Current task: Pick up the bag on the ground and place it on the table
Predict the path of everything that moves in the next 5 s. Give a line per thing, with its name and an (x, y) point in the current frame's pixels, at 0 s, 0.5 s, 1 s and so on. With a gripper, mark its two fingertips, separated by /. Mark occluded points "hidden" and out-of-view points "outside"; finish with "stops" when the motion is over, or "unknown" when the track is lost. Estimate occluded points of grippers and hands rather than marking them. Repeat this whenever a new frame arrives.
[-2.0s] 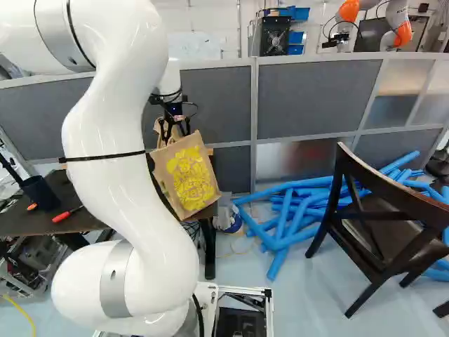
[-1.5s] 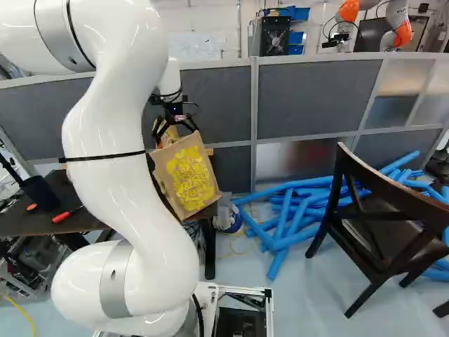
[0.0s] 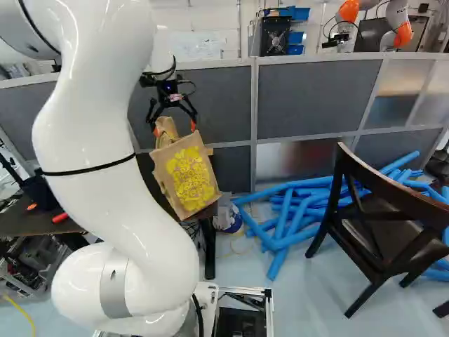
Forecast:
brown paper bag with yellow print: (184, 172) (184, 172) (184, 172) (185, 171) (187, 167) (190, 163) (193, 158) (196, 151) (199, 145) (202, 139) (204, 135)
black gripper with orange fingertips: (157, 136)/(194, 131) (155, 132)/(192, 126) (155, 130)/(192, 124) (154, 126)/(191, 119) stops

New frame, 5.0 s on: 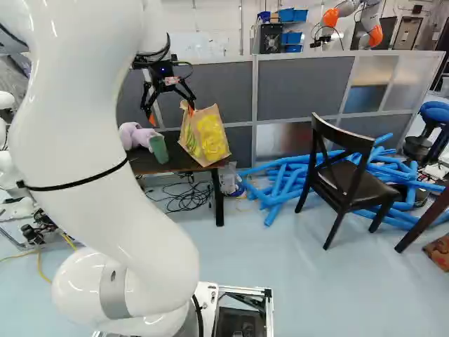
black gripper with orange fingertips: (154, 126)/(192, 117) (155, 126)/(192, 117) (156, 127)/(193, 117) (159, 130)/(195, 120) (165, 135)/(200, 125) (171, 140)/(204, 131) (172, 147)/(204, 137) (174, 153)/(203, 144) (174, 161)/(202, 152) (173, 171)/(200, 162) (172, 182)/(199, 172)

